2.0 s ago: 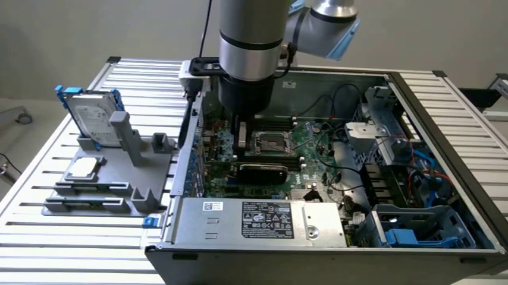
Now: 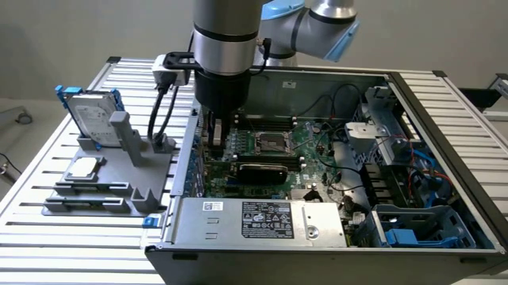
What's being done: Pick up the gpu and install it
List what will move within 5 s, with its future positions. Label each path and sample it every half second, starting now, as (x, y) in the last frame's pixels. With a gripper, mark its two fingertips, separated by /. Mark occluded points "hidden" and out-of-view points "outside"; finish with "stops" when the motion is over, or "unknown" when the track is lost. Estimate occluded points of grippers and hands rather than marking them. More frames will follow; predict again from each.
gripper: (218, 154)/(218, 154) (215, 154)/(214, 154) (212, 153)/(212, 153) (211, 152)/(211, 153) (210, 152)/(210, 152) (210, 151)/(210, 151) stops

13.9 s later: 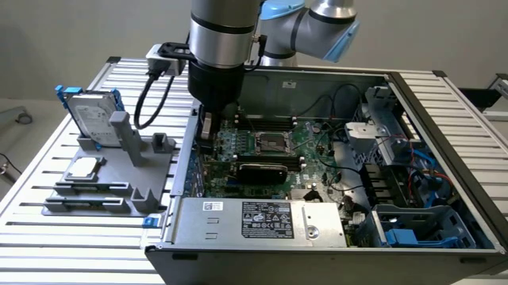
gripper: (207, 151)/(207, 152) (207, 151)/(207, 151) (206, 151)/(206, 151) (206, 151)/(206, 151) (206, 151)/(206, 151) (206, 151)/(206, 152) (206, 151)/(206, 152) (206, 148)/(206, 149) (210, 147)/(210, 147) (217, 148)/(217, 148) (228, 149)/(228, 149)

